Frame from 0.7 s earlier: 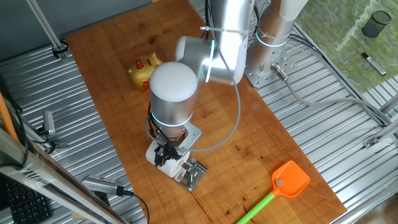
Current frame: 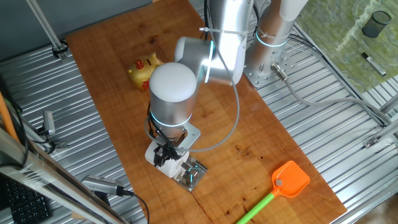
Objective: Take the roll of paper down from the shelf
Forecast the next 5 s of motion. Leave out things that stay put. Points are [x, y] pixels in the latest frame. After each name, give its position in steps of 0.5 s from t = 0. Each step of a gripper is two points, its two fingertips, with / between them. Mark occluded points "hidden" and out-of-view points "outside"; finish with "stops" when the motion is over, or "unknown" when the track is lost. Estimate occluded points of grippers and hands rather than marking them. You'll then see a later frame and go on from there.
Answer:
white paper roll: [167, 157] [163, 154] [160, 151] [156, 148] [151, 145] [149, 141] [147, 136] stops
gripper: [177, 145]/[163, 162] [173, 142]/[159, 159] [170, 137]/[156, 155] [164, 136]/[151, 153] [159, 132]/[146, 149] [156, 129]/[143, 146] [156, 124]/[143, 141] stops

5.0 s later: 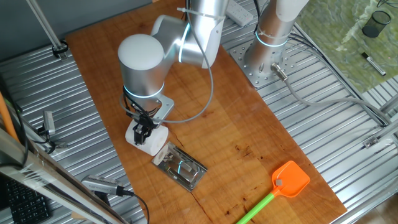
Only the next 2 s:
gripper: [155, 125]/[143, 142] [156, 124]/[143, 142] [157, 121]/[142, 143] [156, 122]/[140, 143] [163, 115]/[142, 134]

